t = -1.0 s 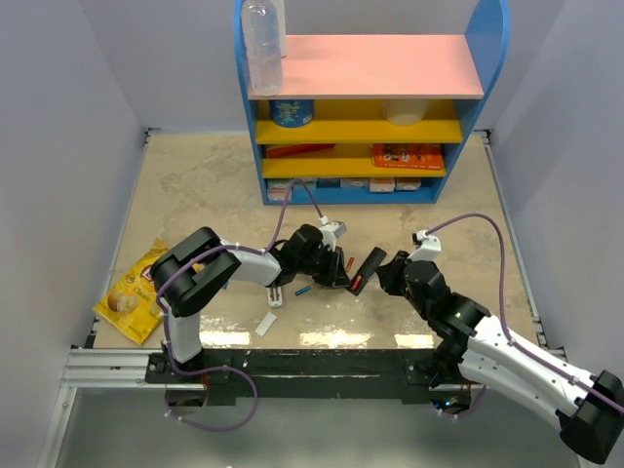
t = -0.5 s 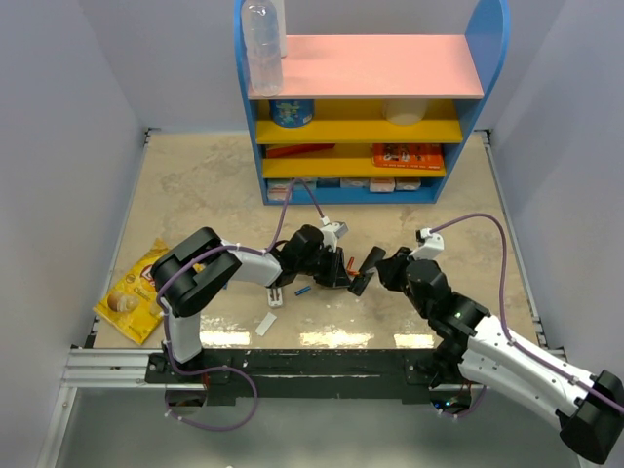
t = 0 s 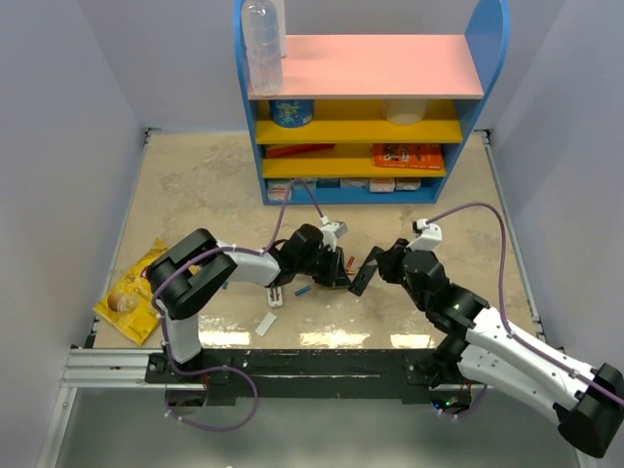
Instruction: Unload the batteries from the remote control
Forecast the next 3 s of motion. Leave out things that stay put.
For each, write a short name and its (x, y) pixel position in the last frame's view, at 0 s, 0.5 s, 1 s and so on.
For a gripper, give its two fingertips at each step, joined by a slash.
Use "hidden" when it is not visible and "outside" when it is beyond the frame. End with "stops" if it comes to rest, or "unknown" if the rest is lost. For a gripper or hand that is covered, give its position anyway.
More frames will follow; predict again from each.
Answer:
thin clear-handled screwdriver: (371, 263) (363, 261) (354, 300) (350, 323) (359, 311) stops
robot's left gripper: (349, 283)/(351, 283) (336, 237)/(346, 242) (285, 231)/(314, 241) (275, 235)/(305, 246) (278, 240)/(308, 251) (278, 239)/(308, 251) (262, 226)/(291, 237)
robot's right gripper: (378, 254)/(382, 255) (366, 252)/(369, 252) (356, 294)/(359, 295) (361, 310)/(363, 312) (379, 297)/(386, 309) (385, 256)/(411, 275) (398, 241)/(429, 250)

